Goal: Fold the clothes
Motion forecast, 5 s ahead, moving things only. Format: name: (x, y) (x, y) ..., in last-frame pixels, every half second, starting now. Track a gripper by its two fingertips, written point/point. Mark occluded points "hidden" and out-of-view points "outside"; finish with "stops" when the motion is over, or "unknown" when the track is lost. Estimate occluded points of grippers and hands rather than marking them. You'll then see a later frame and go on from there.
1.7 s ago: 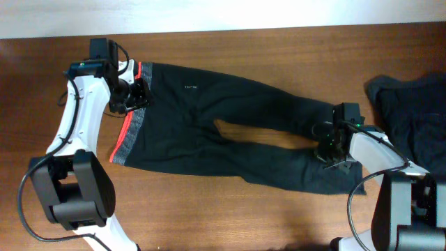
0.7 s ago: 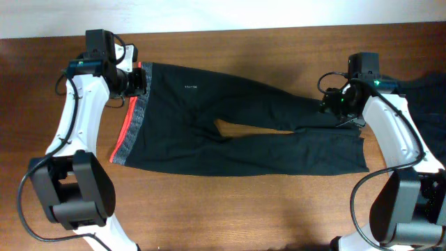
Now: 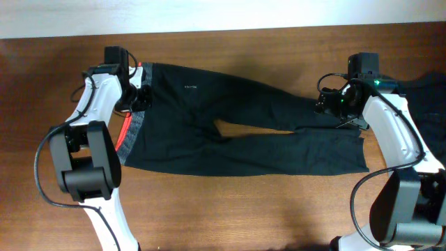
black leggings with red and grey waistband: (217, 125) (213, 127) (208, 129) (206, 130) (206, 130) (206, 130) (207, 130) (208, 130) (208, 130) (206, 130) (201, 128)
robot's left gripper: (144, 106)/(144, 106) (136, 115)/(136, 115) (127, 118)/(127, 118) (109, 79)/(112, 78) (115, 90)/(118, 89) (116, 92)/(120, 90) (116, 92)/(120, 90) (128, 62)/(128, 62) (144, 84)/(144, 84) (137, 92)/(137, 92) (117, 93)/(118, 93)
robot's right gripper: (321, 107)/(352, 119) (321, 107)/(352, 119) (321, 107)/(352, 119) (319, 105)/(350, 117) (330, 113)/(330, 113) (335, 124)/(335, 124) (344, 129)/(344, 129) (350, 104)/(363, 110) (344, 93)/(375, 107) stops

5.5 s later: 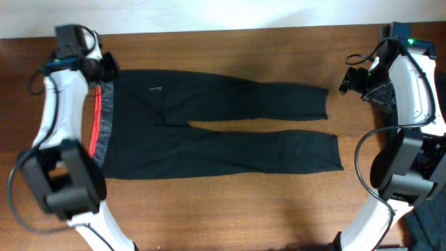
robot's left gripper: (110, 67)/(111, 67) (104, 87)/(104, 87) (103, 102)/(103, 102) (103, 104)/(103, 104) (100, 111)/(100, 111) (91, 126)/(91, 126) (100, 164)/(112, 154) (109, 175)/(125, 163) (109, 175)/(125, 162) (109, 175)/(125, 162) (109, 179)/(129, 164)
robot's right gripper: (344, 93)/(375, 107) (346, 96)/(363, 104) (313, 105)/(314, 105) (315, 119)/(315, 119) (320, 126)/(323, 126) (332, 121)/(342, 124) (322, 150)/(351, 162) (312, 168)/(331, 180) (312, 159)/(327, 175) (315, 163)/(328, 177) (316, 165)/(326, 177)

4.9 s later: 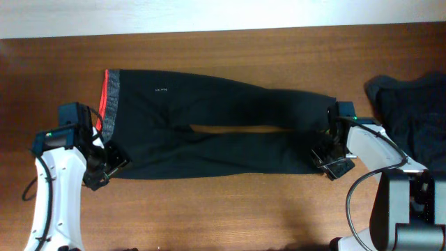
black leggings with red and grey waistband: (197, 128) (197, 128) (197, 128) (197, 128) (197, 128) (197, 128) (197, 128) (197, 128) (197, 128) (197, 129) (202, 121)
robot's left gripper: (109, 179)/(128, 163) (108, 180)/(128, 165) (106, 185)/(122, 166) (95, 182)/(108, 162) (96, 180)/(106, 165) (92, 184)/(103, 165) (92, 181)/(103, 163) (94, 182)/(103, 165) (95, 180)/(103, 166) (102, 171)/(102, 170) (96, 143)/(96, 143)
robot's right gripper: (316, 163)/(327, 176) (319, 169)/(321, 171) (319, 169)/(321, 171) (319, 168)/(321, 171) (319, 168)/(322, 172) (319, 168)/(322, 172) (319, 168)/(322, 172) (319, 168)/(322, 172) (319, 168)/(322, 172) (321, 170)/(321, 171) (328, 148)/(328, 149)

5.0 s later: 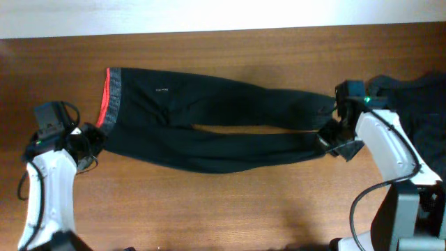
black leggings with red and grey waistband: (202, 121) (205, 105) (203, 102) (201, 102) (199, 102) stops
robot's left gripper: (96, 143)/(96, 143) (91, 113)/(91, 112) (88, 98)/(89, 98) (88, 89)/(88, 89) (86, 85)/(87, 85) (88, 84)/(89, 84) (85, 77)/(85, 77) (85, 77)/(85, 77) (84, 77)/(85, 77) (87, 78)/(87, 77) (89, 74)/(89, 73)
robot's right gripper: (328, 148)/(328, 149) (345, 123)/(346, 123) (346, 116)/(346, 116) (348, 110)/(349, 110) (329, 116)/(330, 117) (332, 117)/(332, 117) (331, 116)/(331, 116) (330, 122)/(330, 122) (322, 124)/(322, 124) (318, 109)/(318, 109) (316, 94)/(316, 95)

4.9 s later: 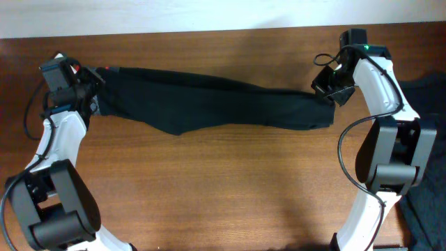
black leggings with red and grey waistband: (197, 100) (197, 100) (197, 100) (197, 100) (197, 100) (197, 100) (199, 116) (200, 123) (200, 127) stops
robot's left gripper: (88, 75)/(88, 75) (101, 68)/(108, 62) (103, 64)/(110, 59) (128, 76)/(128, 76) (143, 89)/(143, 89) (144, 99)/(144, 99) (143, 117)/(143, 117) (142, 131)/(142, 131) (137, 113)/(137, 113) stops
robot's right gripper: (316, 96)/(317, 96) (305, 83)/(322, 97) (309, 72)/(332, 83) (298, 88)/(299, 88) (279, 106)/(279, 106) (279, 112)/(279, 112) (284, 126)/(284, 126) (287, 138)/(287, 138) (287, 127)/(289, 128) (287, 120)/(289, 121) (289, 124)/(289, 124)

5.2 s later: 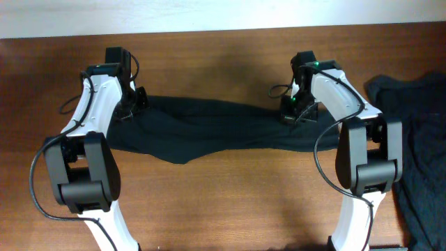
robot's left gripper: (137, 113)/(137, 113) (137, 113)/(137, 113) (138, 113)/(138, 113) (143, 112)/(143, 112) (154, 117)/(154, 117) (155, 117)/(155, 117) (157, 109)/(157, 109) (143, 87)/(143, 87) (112, 93)/(112, 93) (115, 106)/(117, 106) (111, 92)/(115, 90)
robot's right gripper: (288, 124)/(288, 124) (286, 120)/(286, 120) (274, 101)/(286, 104) (285, 103)/(301, 108) (294, 110)/(313, 117) (294, 110)/(313, 117) (295, 110)/(313, 117) (295, 112)/(315, 119) (295, 113)/(315, 120) (297, 115)/(317, 121) (325, 122)/(347, 129)

